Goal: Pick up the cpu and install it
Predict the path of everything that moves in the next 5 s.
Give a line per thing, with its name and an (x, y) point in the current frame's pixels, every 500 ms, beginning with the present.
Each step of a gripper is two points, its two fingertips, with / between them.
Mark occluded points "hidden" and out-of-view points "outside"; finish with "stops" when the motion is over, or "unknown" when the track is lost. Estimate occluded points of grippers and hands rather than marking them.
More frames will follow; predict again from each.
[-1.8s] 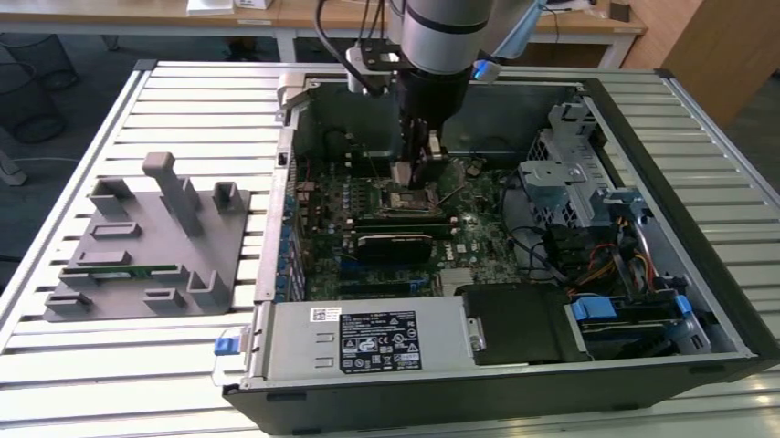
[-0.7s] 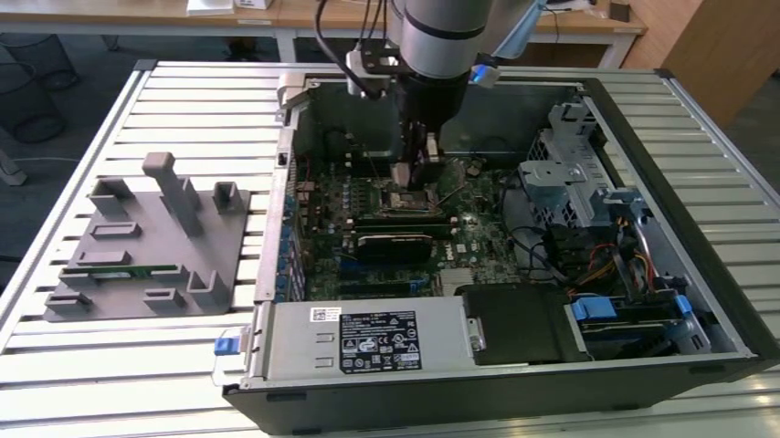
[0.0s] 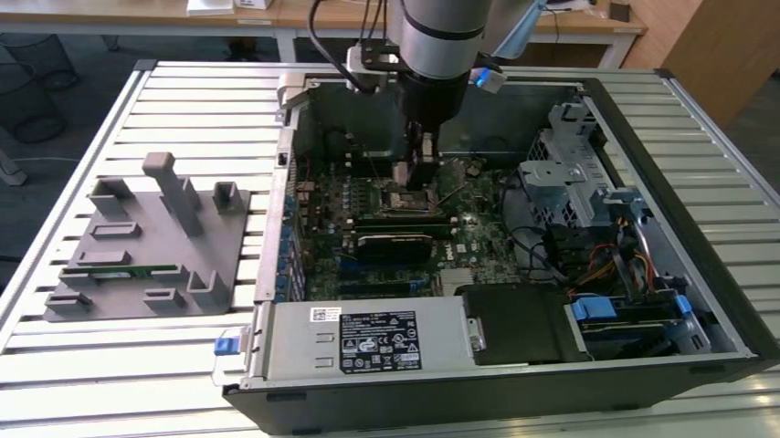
silver square CPU: (407, 173) (409, 170) (410, 169) (412, 168) (415, 169) (417, 169) (420, 169) stops
gripper: (410, 170)/(412, 194) (411, 167)/(412, 191) (413, 164)/(411, 188) (415, 164)/(411, 188) (417, 164)/(410, 187) (420, 164)/(410, 187) (422, 165)/(410, 186) (424, 165)/(409, 186) (426, 166)/(409, 186) stops

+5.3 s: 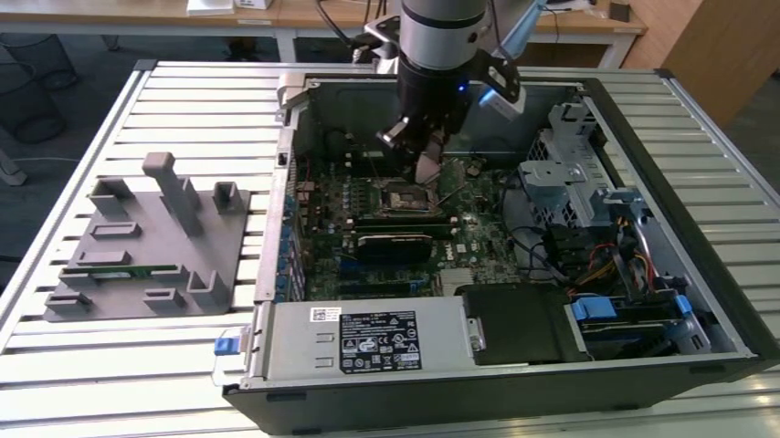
gripper: (430, 169)/(408, 185) (432, 170)/(408, 185) (433, 171)/(408, 184) (435, 172)/(408, 184) (436, 174)/(408, 183) (438, 175)/(408, 183) (439, 177)/(409, 183) (440, 178)/(409, 183) stops

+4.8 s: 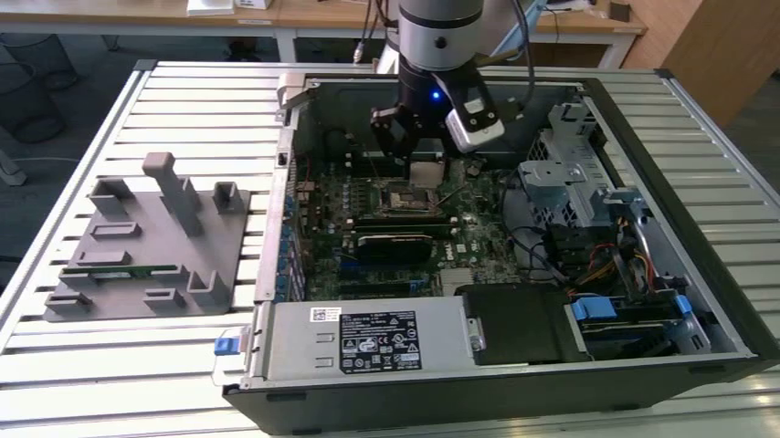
gripper: (441, 182)/(409, 182) (442, 184)/(410, 182) (442, 186)/(410, 181) (442, 187)/(411, 181) (442, 189)/(411, 181) (441, 190)/(412, 181) (441, 192)/(412, 181) (440, 194)/(413, 181) stops

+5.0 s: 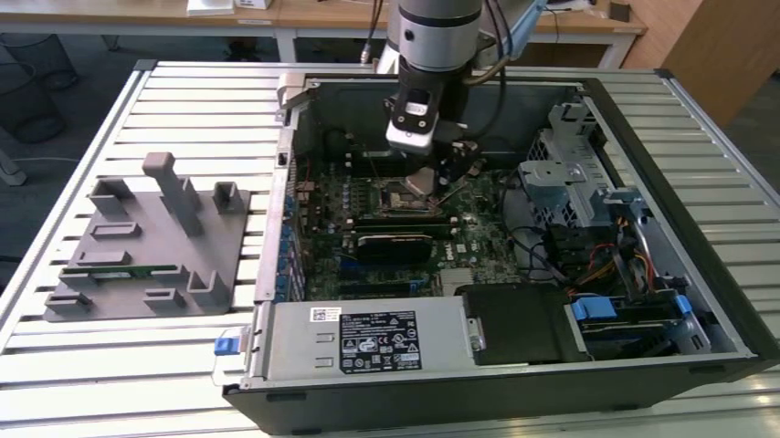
gripper: (437, 198)/(415, 181) (436, 199)/(415, 181) (434, 201)/(416, 181) (433, 202)/(417, 182) (431, 203)/(417, 182) (429, 205)/(418, 183) (425, 203)/(415, 181) (422, 203)/(413, 182) (420, 206)/(413, 185) stops

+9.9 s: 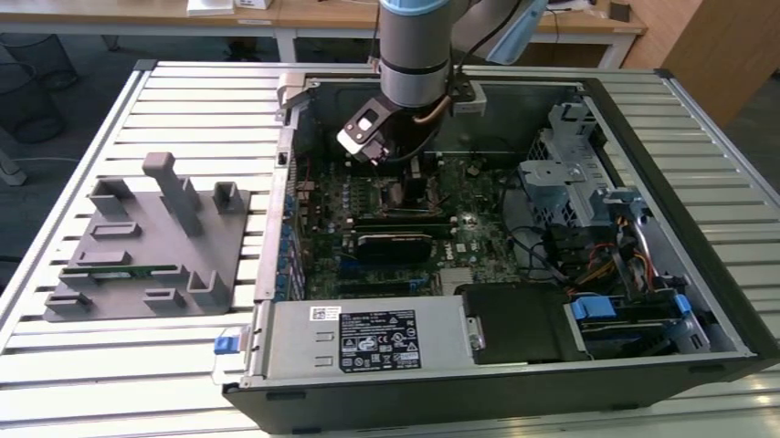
gripper: (408, 211)/(404, 190) (408, 209)/(405, 189) (407, 212)/(405, 191) (407, 212)/(405, 192) (407, 213)/(405, 192) (407, 213)/(405, 192) (407, 213)/(405, 192) (408, 213)/(405, 189) (408, 205)/(406, 188) (407, 197)/(407, 192) (407, 193)/(407, 193)

